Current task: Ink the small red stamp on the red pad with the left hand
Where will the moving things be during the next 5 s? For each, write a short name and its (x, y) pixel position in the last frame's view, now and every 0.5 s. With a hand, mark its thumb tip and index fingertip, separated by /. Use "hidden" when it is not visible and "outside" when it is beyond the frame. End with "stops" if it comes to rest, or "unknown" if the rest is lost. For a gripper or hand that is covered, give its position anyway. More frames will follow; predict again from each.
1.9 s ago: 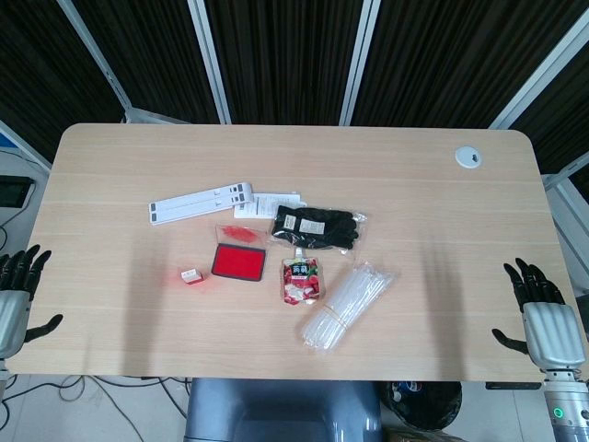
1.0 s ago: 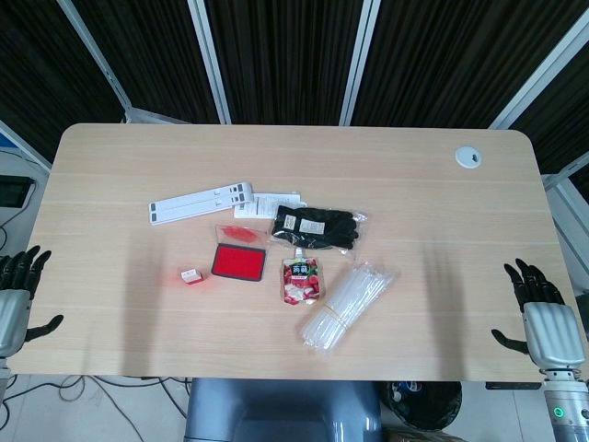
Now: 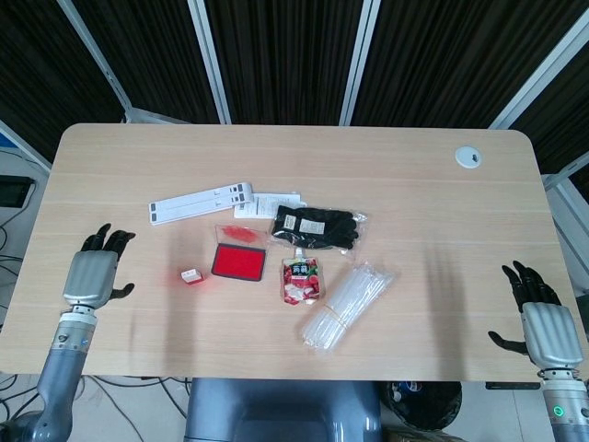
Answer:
small red and white stamp: (191, 276) (191, 276) (191, 276) (191, 276) (191, 276) (191, 276) (195, 271) (203, 263) (220, 256) (229, 259) (230, 260)
left robot hand: (133, 285)/(133, 235) (163, 279)/(166, 247) (179, 281)/(183, 255) (187, 283)/(191, 261) (189, 282)/(192, 265) (190, 280)/(192, 266) (193, 276)/(196, 262) (201, 268)/(206, 254) (217, 261)/(224, 248) (226, 263)/(234, 250) (226, 264)/(236, 251)

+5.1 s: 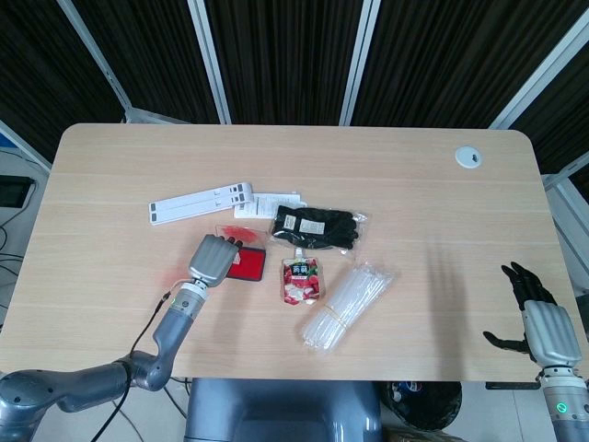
small red and white stamp: (230, 260) (230, 260) (233, 261) (233, 261) (233, 262) (234, 262) (219, 257) (194, 265) (187, 270) stops
left robot hand: (226, 264)/(236, 251) (226, 264)/(236, 252) (229, 265)/(238, 253) (229, 266)/(238, 254) (229, 268)/(238, 256) (230, 267)/(238, 255) (215, 262)/(225, 249) (191, 269)/(199, 256) (183, 275)/(192, 262) stops

